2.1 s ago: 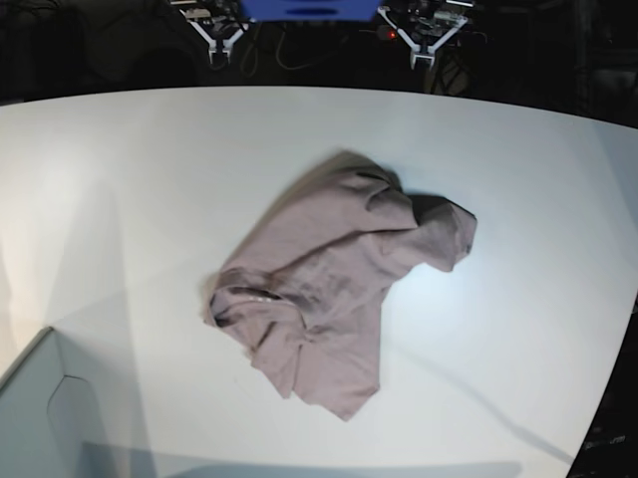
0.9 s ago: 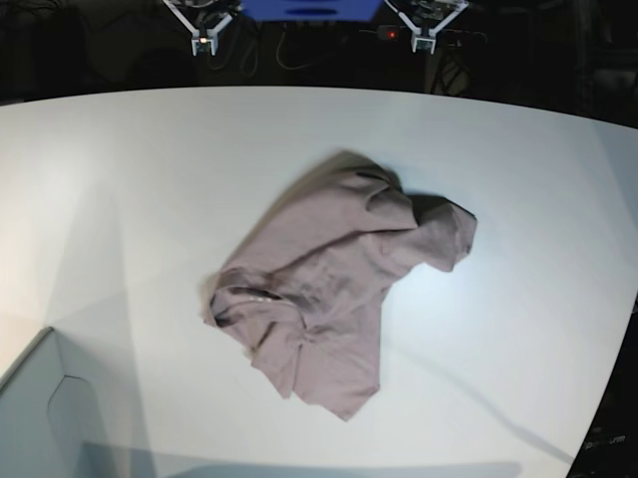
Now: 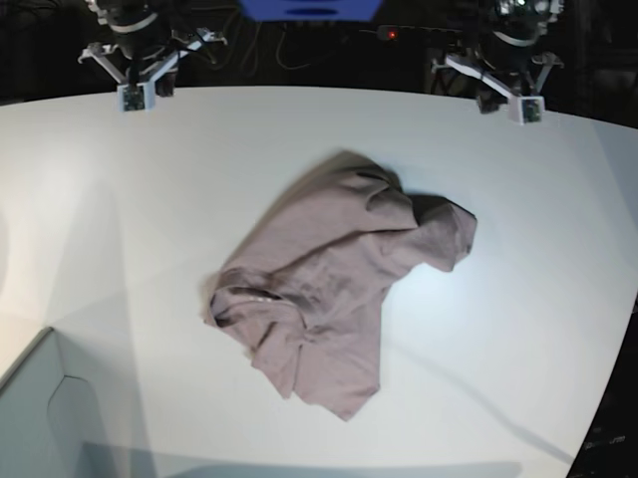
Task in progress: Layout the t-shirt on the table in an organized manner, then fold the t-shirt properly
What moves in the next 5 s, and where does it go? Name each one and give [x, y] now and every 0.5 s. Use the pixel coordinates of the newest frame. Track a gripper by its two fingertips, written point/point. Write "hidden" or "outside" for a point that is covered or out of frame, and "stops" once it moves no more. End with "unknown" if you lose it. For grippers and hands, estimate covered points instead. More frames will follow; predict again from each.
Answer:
mauve t-shirt: [334, 282] [334, 282] [333, 282] [327, 286] [316, 295] [292, 275] [266, 267] [252, 253] [252, 253] [252, 253] [283, 258]
robot's left gripper: [485, 103]/[484, 103] [519, 199]/[473, 210] [476, 258]/[432, 268] [434, 273]/[432, 273] [354, 304]/[352, 304] [154, 240]/[152, 238] [113, 203]/[105, 191] [187, 284]/[155, 256] [314, 315]/[283, 310] [344, 323]/[313, 322] [363, 307]/[333, 307]
robot's right gripper: [169, 90]/[168, 90] [180, 109]/[160, 110] [183, 100]/[162, 101] [187, 86]/[166, 87] [186, 87]/[165, 87] [153, 77]/[133, 76] [157, 73]/[137, 71] stops

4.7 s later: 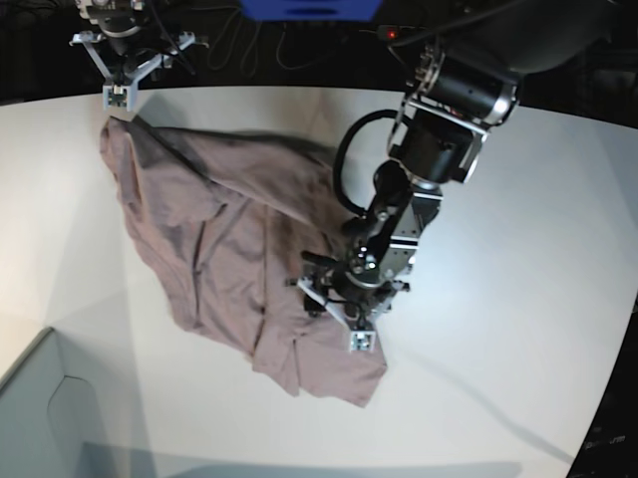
mauve t-shirt: [252, 253] [304, 261] [356, 269] [394, 268] [408, 256] [408, 256] [408, 256] [408, 256] [404, 254] [392, 247] [385, 243]
robot's left gripper: [350, 312]/[319, 311] [354, 308]/[329, 308] [428, 354]/[427, 354] [540, 198]/[539, 198] [551, 197]/[550, 201] [567, 207]/[555, 234] [582, 256]/[568, 287] [565, 266]/[551, 297] [523, 317]/[500, 345] [483, 345]/[452, 364] [564, 274]/[543, 301]
robot's right gripper: [160, 73]/[140, 72] [160, 78]/[140, 76] [160, 80]/[140, 79] [173, 112]/[153, 111] [240, 141]/[218, 146] [248, 226]/[226, 232] [267, 243]/[231, 254] [280, 240]/[248, 251] [269, 215]/[268, 215] [233, 133]/[231, 134] [233, 136]/[231, 136]

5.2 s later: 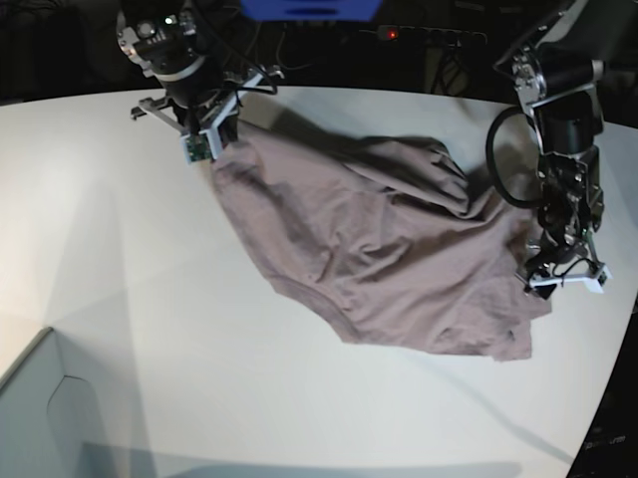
mauve t-shirt: [385, 243] [385, 243] [382, 245] [359, 319] [308, 328] [299, 315] [296, 309] [286, 286] [286, 286] [291, 287] [297, 289]
robot's left gripper: [557, 261]/[537, 288] [547, 266]/[546, 268] [550, 372]/[549, 373] outside outside [482, 373]/[449, 382] [529, 328]/[503, 347] [506, 307]/[479, 326] [505, 303]/[478, 321] [473, 319]/[472, 320] [493, 471]/[492, 472]
robot's right gripper: [233, 136]/[232, 136] [232, 141]/[231, 142] [232, 140]/[231, 141] [233, 131]/[232, 131] [247, 123]/[246, 124] [245, 124]/[244, 124] [228, 106]/[227, 106] [179, 97]/[178, 98] [178, 104]/[177, 104] [178, 104]/[177, 104] [177, 131]/[176, 131]

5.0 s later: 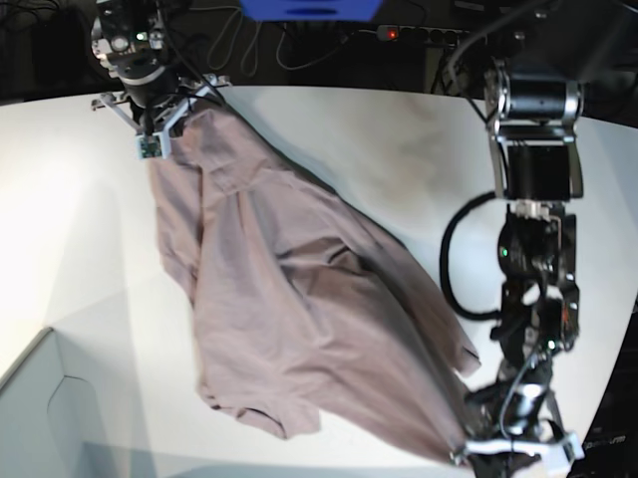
mauve t-shirt: [297, 289] [295, 288] [293, 287] [293, 287] [294, 287] [315, 297] [368, 280] stops
robot's left gripper: [493, 471]/[492, 472] outside [415, 399]/[384, 421] [485, 332]/[457, 354] [469, 323]/[469, 323] [525, 299]/[525, 300] [584, 218]/[581, 223] [595, 174]/[580, 207] [622, 166]/[611, 202] [617, 199]/[608, 218] [614, 201]/[606, 218]
robot's right gripper: [177, 131]/[176, 131] [176, 140]/[174, 141] [177, 139]/[176, 139] [177, 141]/[176, 141] [177, 142]/[176, 142] [108, 199]/[107, 199] [97, 200]/[96, 200] [140, 184]/[139, 184] [178, 172]/[177, 173] [178, 171]/[177, 171] [178, 163]/[177, 163]

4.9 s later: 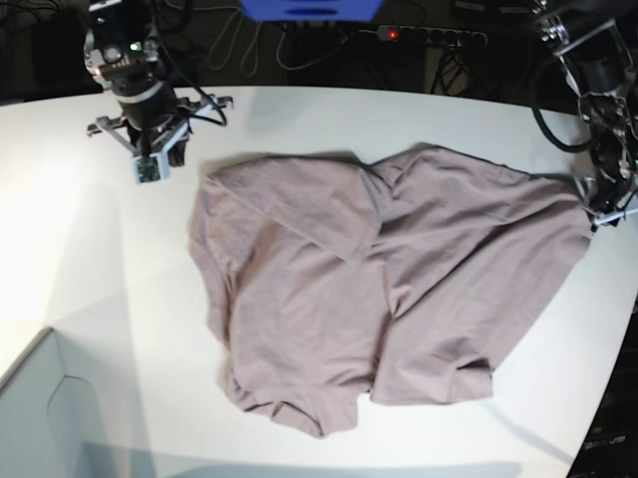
mauve t-shirt: [373, 279] [373, 279] [373, 279] [375, 279] [376, 274] [378, 260] [379, 248] [379, 278] [375, 331] [328, 412] [307, 443]
robot's left gripper: [610, 203]/[602, 220] [608, 204]/[607, 205] [609, 196]/[608, 198] [610, 195]/[609, 196] [612, 189]/[611, 190] [613, 170]/[613, 171] [636, 143]/[636, 145] outside [613, 403]/[612, 404] outside outside
robot's right gripper: [179, 162]/[178, 162] [220, 164]/[218, 164] [280, 201]/[243, 215] [265, 181]/[231, 194] [234, 160]/[233, 160] [215, 149]/[214, 149] [171, 141]/[170, 141] [161, 191]/[160, 191] [159, 398]/[158, 398] outside outside

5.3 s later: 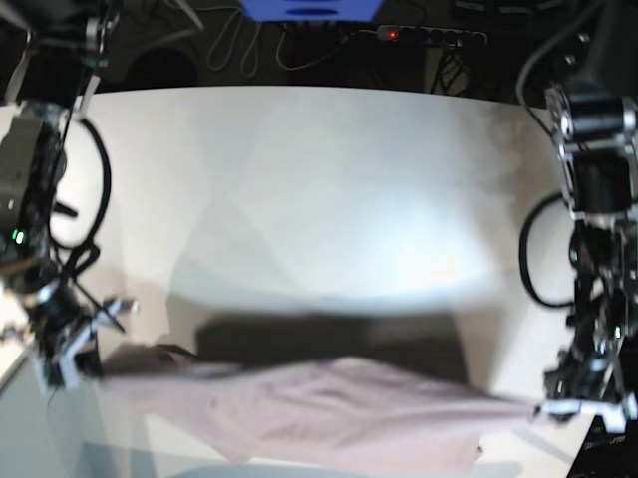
mauve t-shirt: [321, 413] [348, 322] [348, 292] [347, 286] [347, 285] [347, 285] [347, 285] [346, 284] [341, 278] [337, 273] [337, 273]
robot's left gripper: [563, 424]/[562, 424] [582, 233]/[581, 234] [577, 194]/[576, 195] [586, 194]/[586, 195] [584, 191]/[583, 192] stops
robot's right gripper: [98, 381]/[97, 382] [149, 215]/[148, 215] [158, 140]/[157, 140] [127, 130]/[112, 132] [138, 177]/[105, 180] [188, 246]/[154, 251] [200, 243]/[168, 248] [179, 245]/[177, 245] [173, 229]/[171, 230] [177, 225]/[168, 227] [172, 224]/[171, 224]

